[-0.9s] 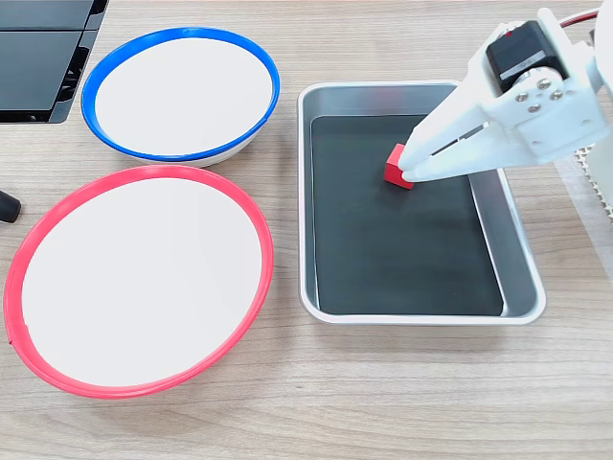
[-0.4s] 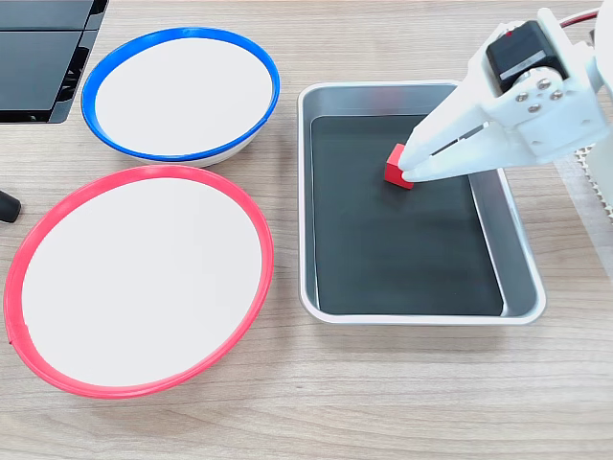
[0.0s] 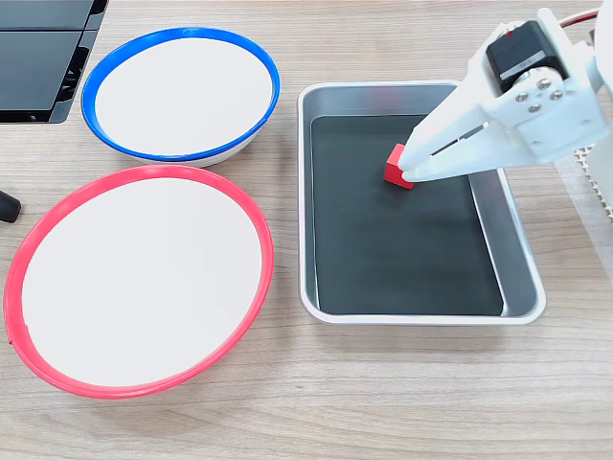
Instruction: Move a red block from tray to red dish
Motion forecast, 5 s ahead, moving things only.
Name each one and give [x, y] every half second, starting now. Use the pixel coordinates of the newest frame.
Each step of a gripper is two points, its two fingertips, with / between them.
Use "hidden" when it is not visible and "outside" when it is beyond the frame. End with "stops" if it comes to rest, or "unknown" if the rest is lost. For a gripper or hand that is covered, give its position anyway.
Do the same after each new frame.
red block: [404, 166] [404, 166] [404, 166] [408, 161] [427, 140] [435, 126] [435, 126] [434, 126] [430, 117] [295, 113] [248, 177]
gripper: [416, 145]/[416, 145] [416, 145]/[416, 145] [422, 128]/[422, 128] [440, 114]/[434, 134] [395, 125]/[390, 153] [403, 140]/[401, 168] [447, 89]/[448, 113] [428, 101]/[430, 124] [426, 114]/[427, 128] [309, 110]/[299, 114] [192, 223]/[179, 229]

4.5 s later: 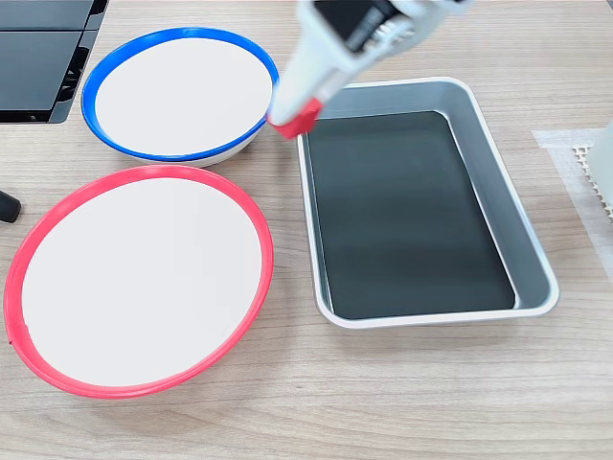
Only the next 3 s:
red block: [295, 113] [248, 177] [201, 241] [153, 306] stops
gripper: [309, 110]/[299, 114] [192, 223]/[179, 229] [114, 164]/[87, 159] [330, 99]/[330, 99] [405, 127]/[405, 127] [414, 134]/[414, 134] [414, 134]/[414, 134]

